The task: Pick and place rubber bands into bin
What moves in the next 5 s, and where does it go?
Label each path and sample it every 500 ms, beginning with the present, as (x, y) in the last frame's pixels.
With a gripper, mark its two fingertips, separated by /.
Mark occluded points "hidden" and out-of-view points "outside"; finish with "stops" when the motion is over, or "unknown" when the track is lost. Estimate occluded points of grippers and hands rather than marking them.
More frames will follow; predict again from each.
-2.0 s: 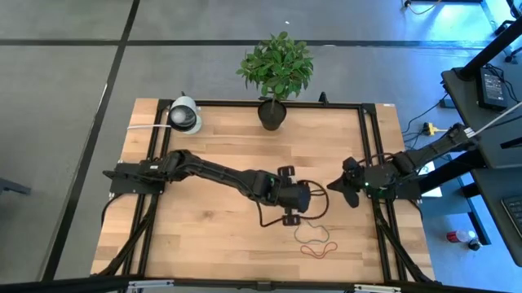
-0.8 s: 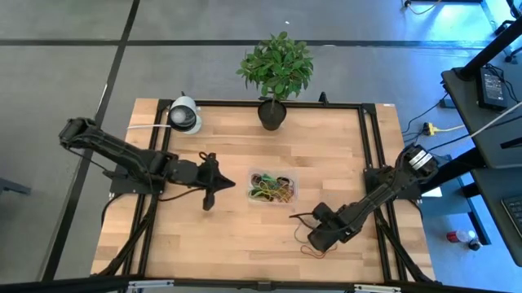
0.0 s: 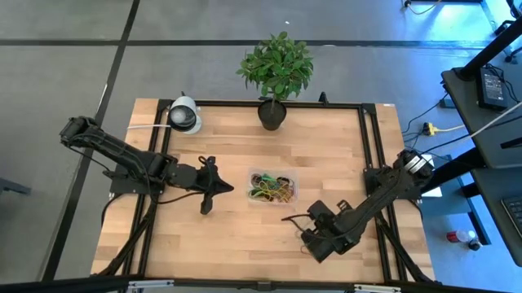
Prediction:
gray rubber band: (312, 232) hidden hidden hidden hidden hidden (277, 190) stops
robot's left gripper: (234, 189)/(234, 189) (234, 189)/(234, 189) (234, 189)/(234, 189) (233, 189)/(233, 189) (231, 177)/(231, 177) (230, 162)/(230, 162) (216, 159)/(216, 159) (208, 161)/(208, 161) (207, 167)/(207, 167) stops
robot's right gripper: (322, 222)/(322, 222) (296, 188)/(296, 188) (278, 180)/(278, 180) (275, 188)/(278, 185) (294, 199)/(300, 189) (318, 219)/(325, 209) (335, 240)/(339, 231) (336, 254)/(339, 244) (338, 256)/(341, 247) (339, 261)/(339, 250) (324, 258)/(323, 248)

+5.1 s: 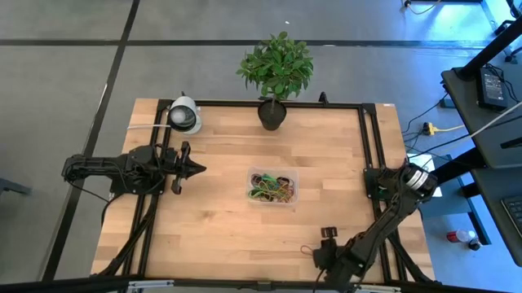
red rubber band: (319, 250) (311, 236) (303, 223) (294, 203) (277, 193) stops
robot's right gripper: (322, 261)/(321, 251) (312, 250)/(312, 249) (304, 218)/(304, 218) (301, 199)/(301, 199) (277, 186)/(277, 186) (272, 186)/(273, 183) (275, 177)/(278, 169) (297, 179)/(297, 178) (314, 173)/(314, 173) (325, 169)/(325, 169) (331, 168)/(331, 168)

